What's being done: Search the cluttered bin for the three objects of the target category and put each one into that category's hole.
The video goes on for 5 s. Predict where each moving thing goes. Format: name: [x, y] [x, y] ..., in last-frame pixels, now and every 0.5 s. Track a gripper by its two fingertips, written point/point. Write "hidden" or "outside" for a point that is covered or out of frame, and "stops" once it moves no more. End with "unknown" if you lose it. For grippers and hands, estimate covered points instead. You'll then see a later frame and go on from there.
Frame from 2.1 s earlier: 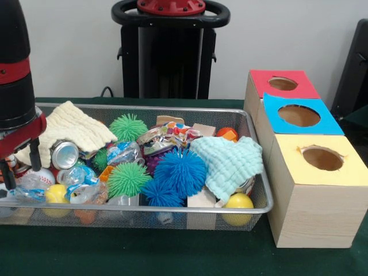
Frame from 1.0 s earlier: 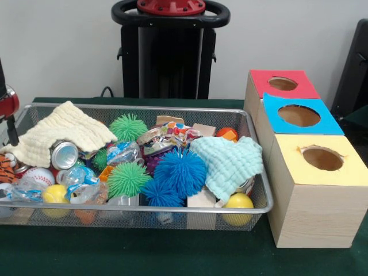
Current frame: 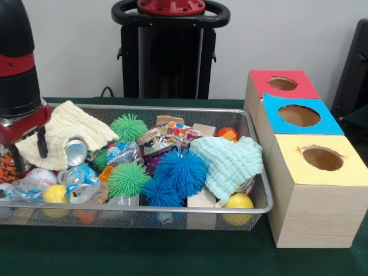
plush tiger toy: [7, 166] [7, 168] [7, 168] [8, 169] [9, 169] [10, 171] [10, 171] [9, 170] [5, 170] [5, 170] [13, 157]
crushed black and silver can: [73, 151] [68, 152] [66, 153] [65, 154] [64, 154] [62, 155] [62, 155] [62, 155] [59, 156] [59, 156] [67, 152]
robot gripper: [21, 171]/[44, 157] [11, 168]/[35, 154] [8, 168]/[31, 154] [11, 175]/[33, 160] [7, 182]/[31, 165] [9, 184]/[32, 167] [9, 185]/[32, 168] [9, 184]/[29, 168] [15, 181]/[23, 172] [15, 181]/[23, 172] [28, 164]/[35, 156]

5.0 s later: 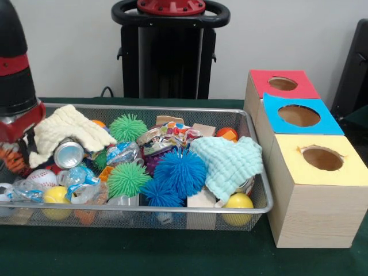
plush tiger toy: [13, 157] [38, 114] [83, 86] [122, 75] [142, 70] [145, 85] [140, 115] [140, 115] [140, 115] [139, 117] [140, 122]
pale yellow cloth: [68, 133] [76, 132] [84, 120] [107, 114] [121, 109] [126, 113] [129, 120] stops
crushed black and silver can: [67, 152] [58, 155] stops
robot gripper: [28, 164]/[35, 156] [56, 124]/[60, 117] [98, 93]/[102, 87] [136, 82]/[139, 78] [155, 77]/[158, 73] [160, 83]/[165, 77] [159, 91]/[167, 84] [157, 93]/[166, 85] [147, 102]/[159, 92] [138, 109]/[151, 100] [139, 118]/[150, 108]

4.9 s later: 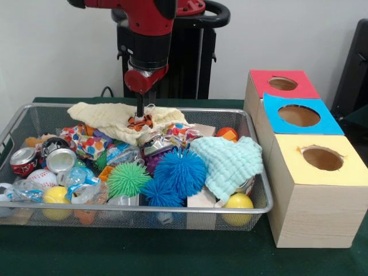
plush tiger toy: [140, 122] [139, 122] [137, 119] [135, 123] [138, 122] [140, 121] [140, 121] [137, 116] [142, 97] [193, 81] [246, 64]
robot gripper: [140, 117]/[151, 108] [137, 120]/[143, 111] [128, 118]/[140, 108] [126, 123]/[140, 112] [134, 128]/[147, 116] [141, 126]/[147, 120] [141, 126]/[147, 120] [140, 118]/[145, 113] [144, 99]/[150, 93] [197, 82]/[201, 76] [250, 64]/[253, 60]

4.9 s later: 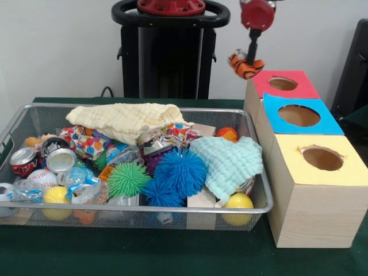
plush tiger toy: [246, 64] [250, 60] [248, 69] [261, 58] [270, 43] [265, 52] [272, 59] [281, 62] [286, 66] [282, 72] [284, 80]
robot gripper: [250, 64]/[252, 60] [254, 61]/[257, 57] [251, 70]/[254, 65] [264, 59]/[267, 55] [273, 42]/[276, 38] [267, 53]/[270, 49] [275, 63]/[278, 59] [284, 65]/[288, 61] [289, 68]/[293, 64] [285, 74]/[289, 70] [288, 82]/[292, 77]

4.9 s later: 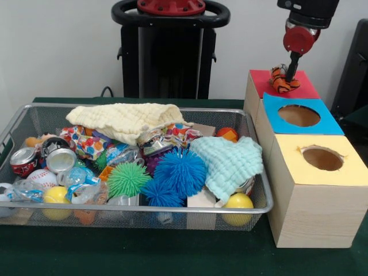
robot gripper: [287, 82]/[291, 76] [291, 84]/[294, 79] [290, 85]/[293, 80] [286, 81]/[290, 76] [283, 78]/[287, 74] [284, 78]/[287, 74] [285, 78]/[288, 74] [283, 79]/[288, 73] [281, 79]/[288, 71] [281, 75]/[288, 68] [277, 54]/[285, 48]

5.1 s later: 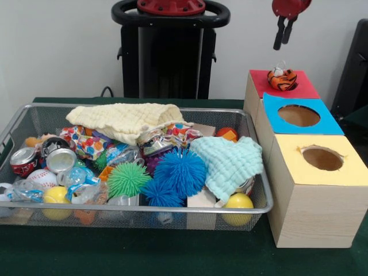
robot gripper: [277, 49]/[285, 43] [264, 47]/[275, 42] [258, 51]/[270, 45] [259, 52]/[265, 49] [260, 52]/[265, 49] [261, 66]/[266, 64] [259, 78]/[264, 77] [259, 82]/[264, 80] [260, 84]/[265, 82] stops

